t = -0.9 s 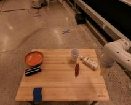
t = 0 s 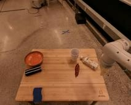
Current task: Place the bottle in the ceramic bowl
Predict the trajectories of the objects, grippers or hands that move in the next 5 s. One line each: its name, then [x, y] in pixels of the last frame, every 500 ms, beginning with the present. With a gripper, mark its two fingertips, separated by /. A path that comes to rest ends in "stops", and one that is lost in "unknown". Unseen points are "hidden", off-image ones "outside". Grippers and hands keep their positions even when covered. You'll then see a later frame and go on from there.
clear plastic bottle with white label: [90, 63] [90, 63] [90, 63] [90, 63] [90, 63] [90, 63] [90, 63] [90, 63] [91, 62] [92, 62] [90, 60]
robot's right gripper: [102, 75]/[99, 63] [102, 75]/[99, 63] [102, 75]/[99, 63] [102, 75]/[99, 63] [98, 73]/[96, 62] [94, 68]/[94, 58] [92, 67]/[92, 58] [91, 67]/[91, 58] [91, 66]/[92, 61] [94, 63]/[94, 62] [96, 60]/[96, 59]

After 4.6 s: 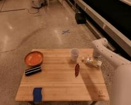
clear plastic bottle with white label: [92, 62] [89, 59] [86, 56] [82, 53] [72, 54] [62, 55] [56, 56] [51, 56] [45, 55] [38, 54] [32, 53]
robot's right gripper: [94, 62]/[94, 62] [96, 59]/[96, 58] [96, 55]/[96, 54] [86, 53]/[85, 52] [69, 54]/[69, 53] [61, 55]/[61, 55] [61, 56]/[61, 55] [57, 56]/[56, 55] [48, 54]/[48, 54] [41, 54]/[41, 53] [37, 54]/[36, 51]

